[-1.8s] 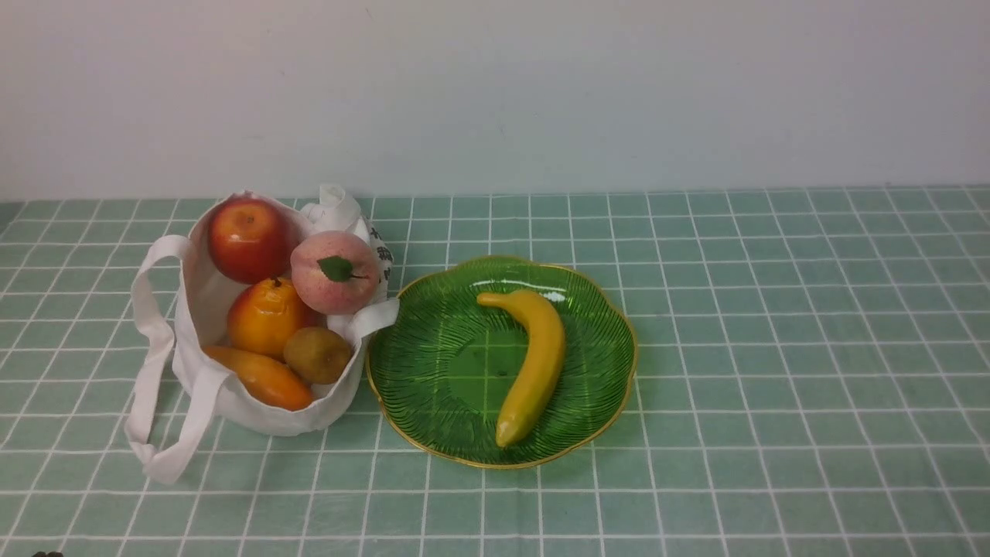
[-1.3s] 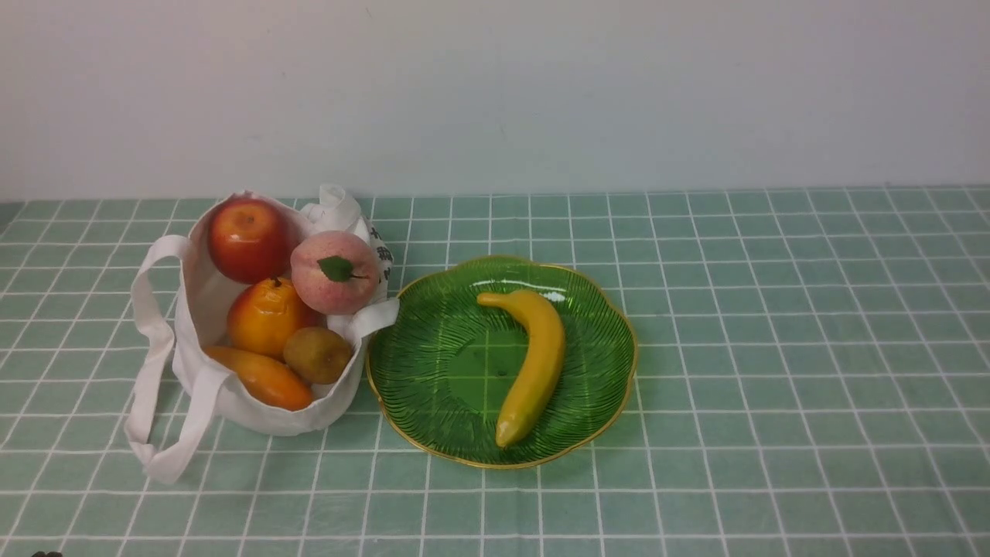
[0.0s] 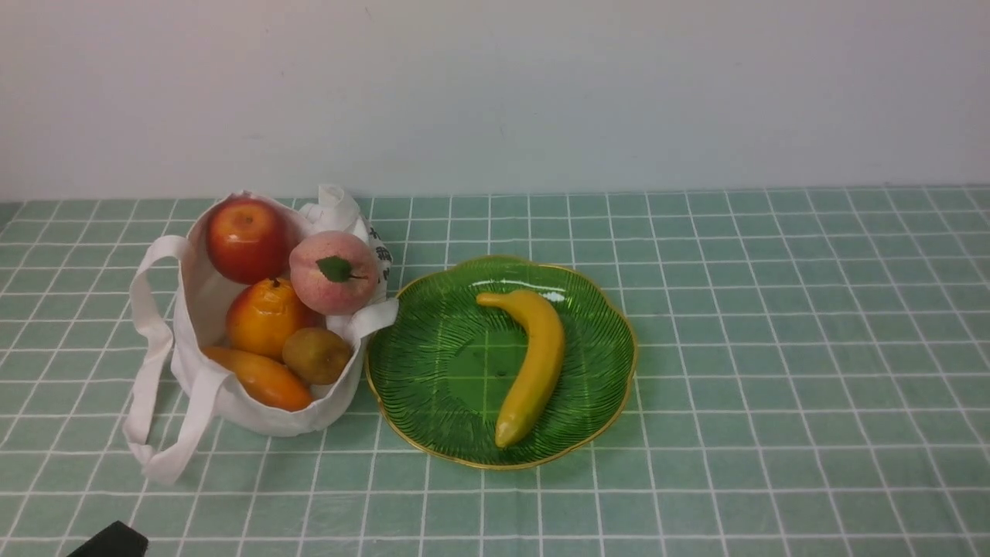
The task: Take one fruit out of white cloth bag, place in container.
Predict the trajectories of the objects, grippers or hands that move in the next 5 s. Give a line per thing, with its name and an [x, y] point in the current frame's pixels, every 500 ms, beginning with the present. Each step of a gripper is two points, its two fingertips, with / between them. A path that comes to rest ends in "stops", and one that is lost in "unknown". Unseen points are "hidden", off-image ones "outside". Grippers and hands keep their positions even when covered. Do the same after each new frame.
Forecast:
pink peach with green leaf: [336, 272] [336, 272] [336, 272] [336, 272] [338, 275] [342, 279] [346, 283] [349, 286] [353, 265] [381, 236] [489, 322]
robot's left gripper: [128, 543]/[128, 543] outside [169, 262]/[203, 257] [292, 236]/[366, 255] [306, 248]/[375, 267] [315, 253]/[369, 270] [316, 250]/[369, 267] [320, 260]/[373, 278] [319, 262]/[367, 276] [327, 184]/[384, 185] [470, 297]/[522, 300]

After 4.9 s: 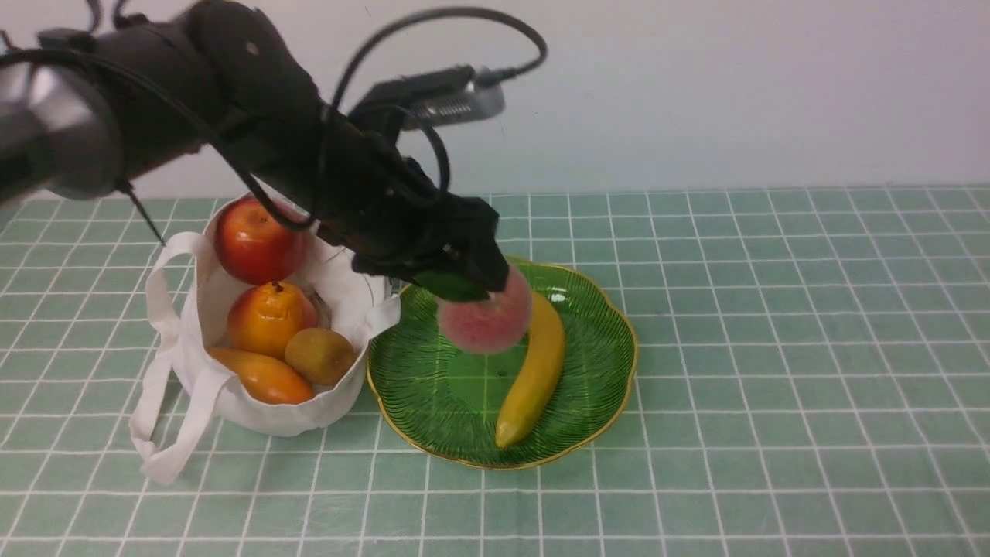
pink peach with green leaf: [484, 309] [507, 371] [428, 384] [452, 384] [464, 382] stops
robot's left gripper: [442, 277]/[494, 278] [485, 307]/[552, 316] [477, 233]/[513, 244] [317, 187]/[317, 187] [141, 381]/[141, 381] [138, 489]/[138, 489] [136, 516]/[136, 516] outside outside stops

